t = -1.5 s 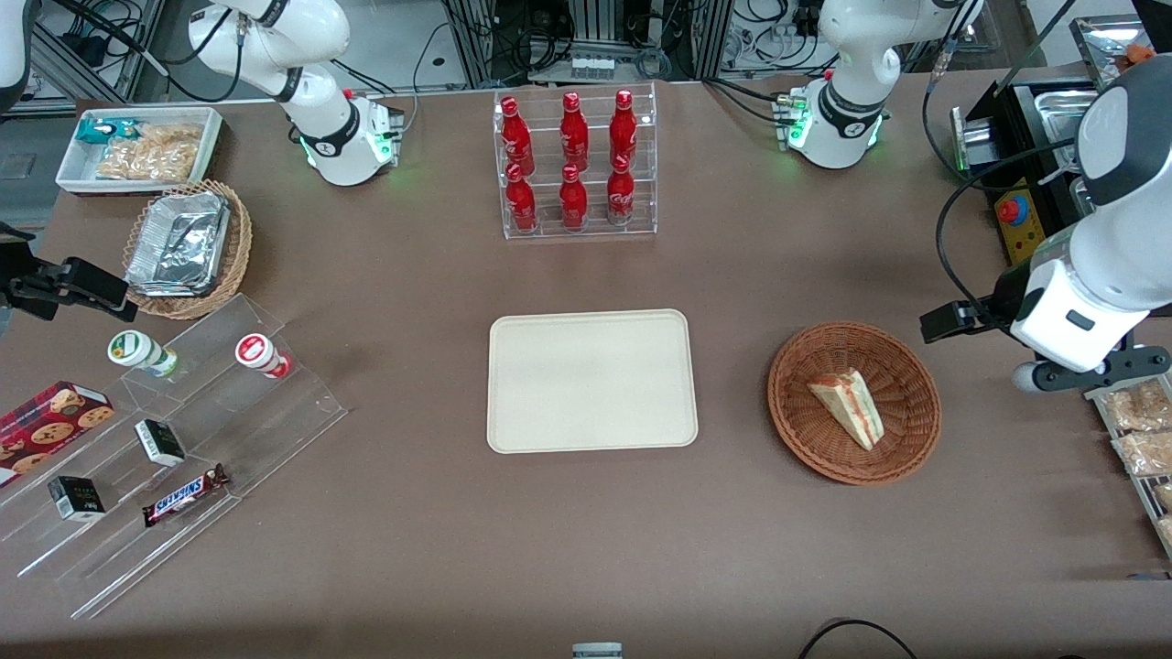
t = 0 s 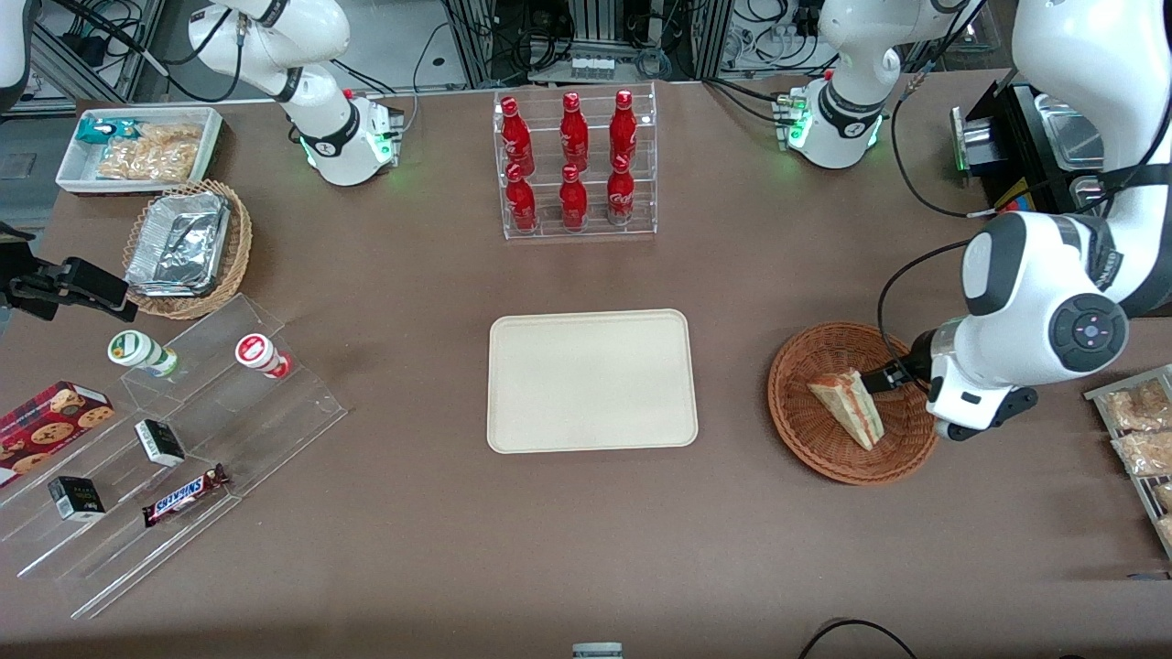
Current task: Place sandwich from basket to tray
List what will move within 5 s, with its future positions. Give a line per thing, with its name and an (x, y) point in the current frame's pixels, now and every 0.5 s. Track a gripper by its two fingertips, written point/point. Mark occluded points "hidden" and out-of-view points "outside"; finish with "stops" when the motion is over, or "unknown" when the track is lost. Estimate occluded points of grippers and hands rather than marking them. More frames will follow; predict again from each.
triangular sandwich: (848, 406) (848, 406) (848, 406) (848, 406) (838, 405) (742, 392) (646, 378) (605, 380) stops
right gripper: (945, 436)/(980, 423) (920, 440)/(949, 425) (896, 444)/(919, 426) (886, 445)/(908, 427) (867, 442)/(890, 424) (752, 413)/(778, 404) (637, 385)/(666, 383) (590, 388)/(620, 388) (618, 408)/(656, 404) (748, 400)/(788, 397) (902, 382)/(943, 383)

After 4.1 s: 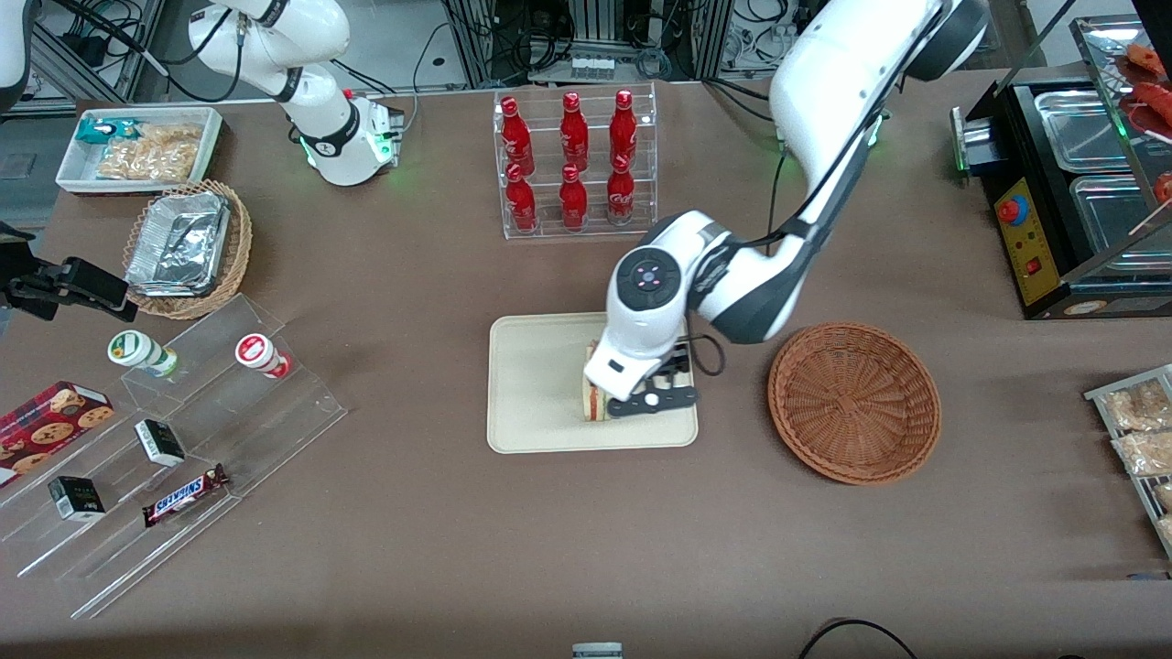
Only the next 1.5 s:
right gripper: (628, 414)/(668, 408) (783, 396)/(823, 394) (938, 377)/(978, 379) (1092, 359)/(1133, 365)

